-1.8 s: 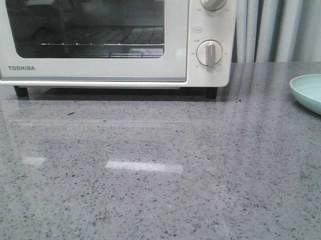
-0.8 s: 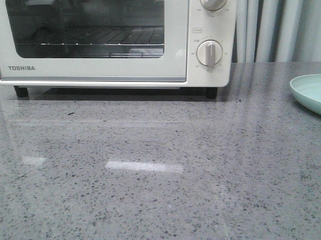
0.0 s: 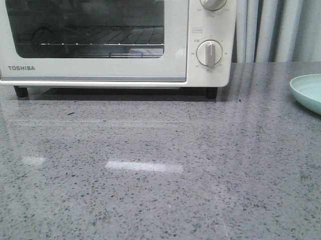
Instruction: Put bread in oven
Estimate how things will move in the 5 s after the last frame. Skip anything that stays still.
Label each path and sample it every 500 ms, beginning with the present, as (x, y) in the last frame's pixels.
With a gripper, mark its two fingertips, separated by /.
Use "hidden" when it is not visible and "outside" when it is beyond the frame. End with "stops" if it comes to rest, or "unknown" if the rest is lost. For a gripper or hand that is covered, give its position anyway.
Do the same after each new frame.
oven door with glass window: (92, 33) (92, 33) (92, 33) (92, 33) (92, 33) (92, 33) (90, 35) (89, 53) (87, 93) (86, 107) (86, 107)

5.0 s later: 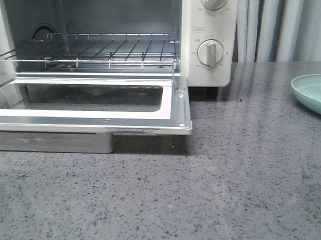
golden croissant bread: hidden hidden (258, 31) (118, 16) (105, 24) (113, 29) (121, 33) (127, 37) stops
black robot gripper: outside outside (246, 17)/(291, 31) (100, 8)/(134, 14) (84, 19)/(119, 24) outside outside outside outside outside outside

